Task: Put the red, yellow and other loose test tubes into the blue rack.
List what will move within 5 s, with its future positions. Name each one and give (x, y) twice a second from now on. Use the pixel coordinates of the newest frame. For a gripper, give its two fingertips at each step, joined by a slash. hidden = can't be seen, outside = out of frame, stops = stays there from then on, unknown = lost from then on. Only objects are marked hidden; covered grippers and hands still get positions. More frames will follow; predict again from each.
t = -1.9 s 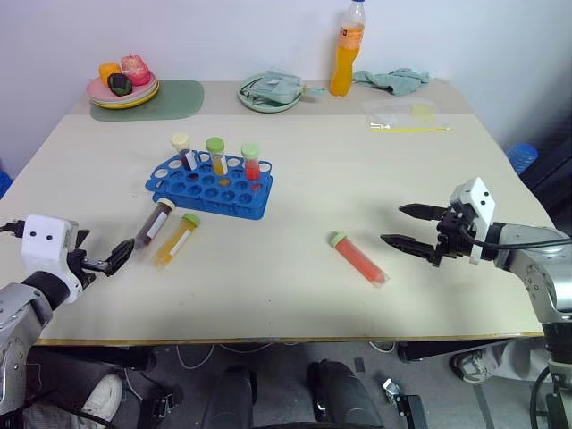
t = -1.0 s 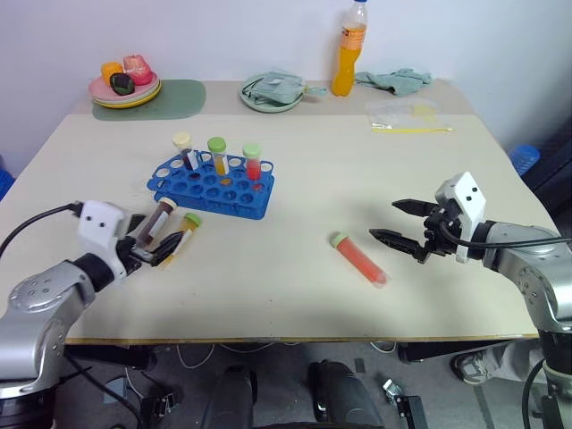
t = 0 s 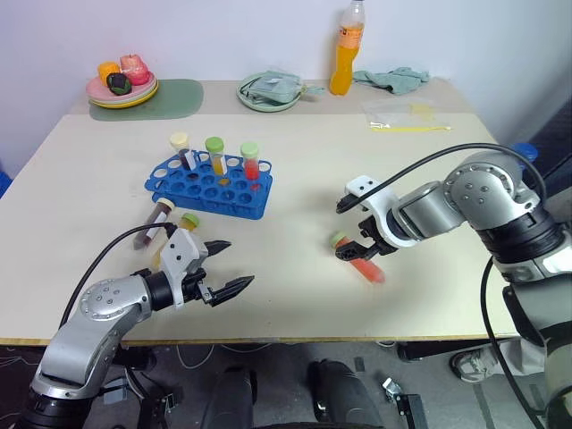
red test tube with light green cap: (358, 257) (352, 256) (255, 181) (237, 170) (235, 174) (235, 174) (231, 176) (229, 181) (237, 189) (230, 192) (231, 191)
yellow test tube with green cap: (176, 240) (175, 240) (172, 241) (169, 243) (169, 243) (169, 243) (169, 243) (169, 243) (172, 242) (163, 247) (164, 245)
dark brown test tube with cream cap: (153, 224) (153, 224) (148, 226) (146, 227) (146, 227) (146, 227) (146, 227) (146, 227) (149, 226) (139, 231) (139, 230)
left gripper: (231, 243)/(255, 276) (230, 244)/(254, 276) (175, 215)/(211, 236) (156, 207)/(195, 222) (156, 208)/(195, 221) (158, 208)/(198, 222) (159, 206)/(199, 220) (158, 209)/(199, 222) (159, 216)/(193, 228) (163, 225)/(188, 241) (159, 231)/(183, 246)
right gripper: (360, 227)/(336, 254) (351, 242)/(340, 253) (261, 166)/(243, 178) (241, 157)/(223, 166) (240, 162)/(223, 170) (239, 163)/(223, 171) (233, 163)/(217, 172) (231, 168)/(216, 177) (227, 158)/(203, 187) (263, 196)/(254, 242) (275, 219)/(269, 267)

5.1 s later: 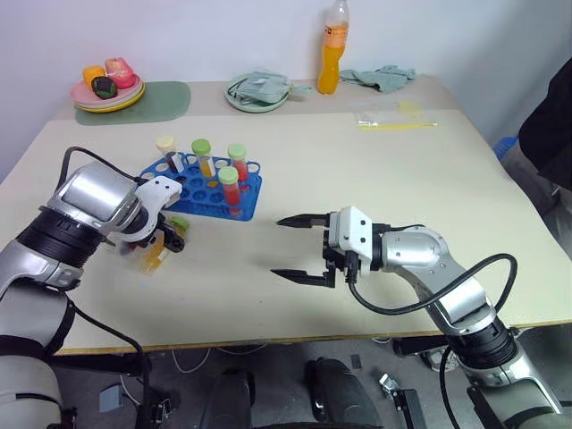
red test tube with light green cap: (231, 190) (231, 190) (249, 189) (247, 189) (244, 189) stops
yellow test tube with green cap: (164, 245) (164, 232) (150, 156) (193, 165) (213, 172) (205, 174) (206, 173) (205, 174) (205, 177) (204, 179) (202, 181)
dark brown test tube with cream cap: (139, 230) (134, 228) (154, 220) hidden (146, 222) stops
left gripper: (157, 231)/(182, 247) (159, 225)/(173, 233) (137, 148)/(161, 146) (181, 157)/(203, 154) (200, 165)/(221, 162) (193, 167)/(213, 165) (194, 167)/(214, 164) (194, 168)/(214, 166) (193, 171)/(214, 169) (193, 174)/(214, 173) (175, 187)/(195, 189)
right gripper: (276, 223)/(270, 270) (276, 225)/(269, 273) (270, 214)/(256, 254) (274, 211)/(257, 248) (280, 208)/(262, 244) (281, 209)/(263, 245) (282, 209)/(264, 245) (282, 210)/(264, 246) (282, 210)/(264, 246) (282, 210)/(264, 246) (284, 211)/(270, 251)

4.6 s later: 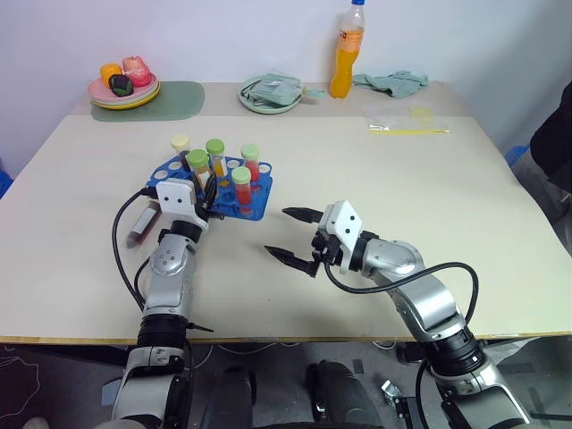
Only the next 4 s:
dark brown test tube with cream cap: (146, 222) (142, 223) (137, 225) (137, 219) (149, 184) (155, 161) (162, 161) (171, 169) (176, 179)
left gripper: (193, 174)/(214, 173) (170, 190)/(190, 193) (148, 206)/(165, 214) (134, 208)/(149, 217) (140, 176)/(159, 178) (143, 153)/(165, 150) (150, 153)/(171, 151) (158, 160)/(180, 159) (155, 163)/(189, 164)
right gripper: (282, 210)/(264, 246) (285, 212)/(271, 252) (288, 213)/(279, 258) (288, 213)/(281, 259) (283, 203)/(268, 242) (279, 200)/(259, 234) (281, 203)/(260, 235) stops

